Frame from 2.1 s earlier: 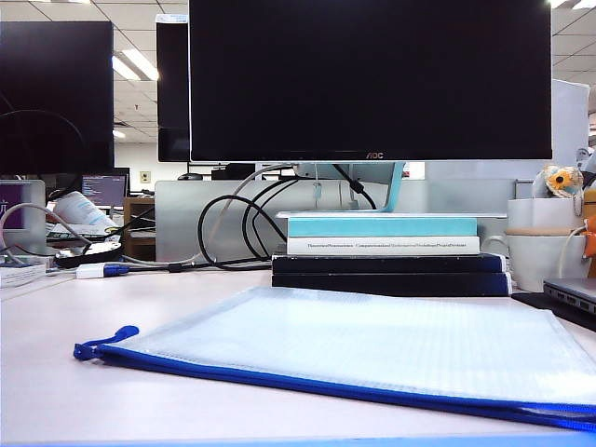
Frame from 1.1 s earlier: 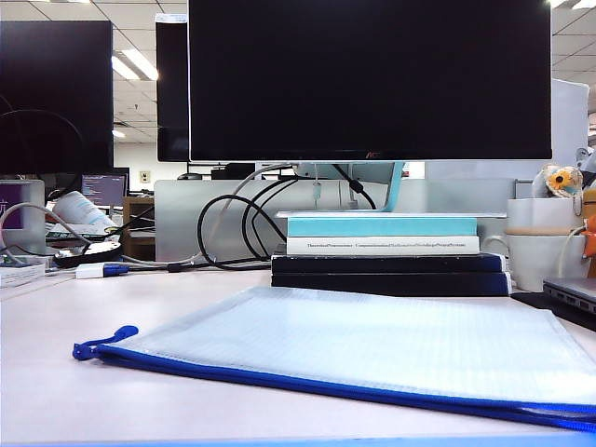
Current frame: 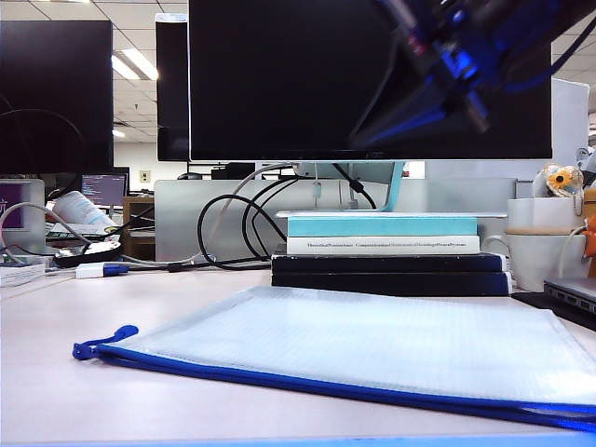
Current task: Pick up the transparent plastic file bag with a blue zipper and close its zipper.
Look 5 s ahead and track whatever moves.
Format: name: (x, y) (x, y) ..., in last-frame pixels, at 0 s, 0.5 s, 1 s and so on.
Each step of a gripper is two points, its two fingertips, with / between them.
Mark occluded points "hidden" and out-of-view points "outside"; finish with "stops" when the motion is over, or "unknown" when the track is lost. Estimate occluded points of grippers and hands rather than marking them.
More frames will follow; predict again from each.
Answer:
transparent mesh file bag with blue zipper: (372, 343) (372, 343) (372, 343) (373, 343) (375, 342) (380, 334) (381, 304) (391, 269) (399, 239) (402, 228) (420, 195)
robot's left gripper: outside (108, 290)/(117, 288) (105, 309)/(121, 306) (108, 339)/(133, 336) (126, 342)/(131, 342) (175, 273)/(179, 271) (232, 145)/(236, 142) (291, 70)/(294, 65) (318, 6)/outside (300, 42)/outside (272, 89)/(262, 47)
robot's right gripper: (359, 132)/(359, 132) (360, 158)/(364, 161) (353, 148)/(358, 152) (353, 150)/(357, 153) (352, 146)/(357, 150) (340, 141)/(360, 161) (303, 105)/(333, 150) (279, 97)/(317, 118) (286, 99)/(316, 112) (306, 105)/(306, 106) (316, 89)/(316, 89)

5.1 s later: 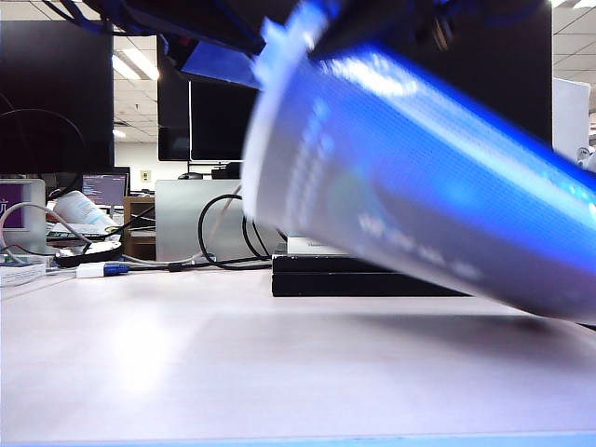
transparent mesh file bag with blue zipper: (424, 187) (411, 184) (392, 195) (357, 226) (336, 222) (345, 200) (343, 205) (342, 218) (352, 215) (289, 180) (249, 153)
robot's left gripper: (273, 83)/(262, 47) (289, 50)/(278, 20) (293, 35)/(291, 30) (261, 98)/(260, 95) (227, 99)/(224, 96) (240, 49)/(236, 44) (247, 37)/(243, 32) (258, 80)/(256, 77) (267, 80)/(266, 78) (217, 37)/(217, 35) outside
robot's right gripper: (316, 50)/(317, 50) (311, 42)/(312, 42) (308, 33)/(309, 35) (319, 47)/(350, 70) (323, 57)/(339, 74) (307, 24)/(320, 50) (308, 32)/(309, 32) (336, 79)/(336, 80) (365, 119)/(366, 120) (402, 161)/(403, 161) (469, 172)/(469, 172)

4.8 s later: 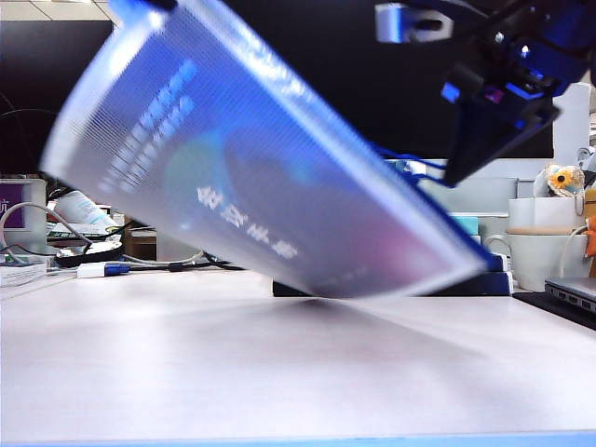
transparent mesh file bag with blue zipper: (250, 162) (248, 143) (252, 156) (289, 279) (319, 374) stops
robot's left gripper: (177, 9)/(177, 6) outside outside (141, 17)/outside (111, 8)/outside (70, 6)/(110, 0) (57, 68)/(105, 67) (49, 89)/(86, 83) outside/(4, 94) outside outside
robot's right gripper: (442, 173)/(443, 173) (528, 189)/(529, 189) (555, 215)/(555, 214) (530, 227)/(538, 225) (473, 83)/(507, 92) outside (594, 5)/outside outside outside outside outside

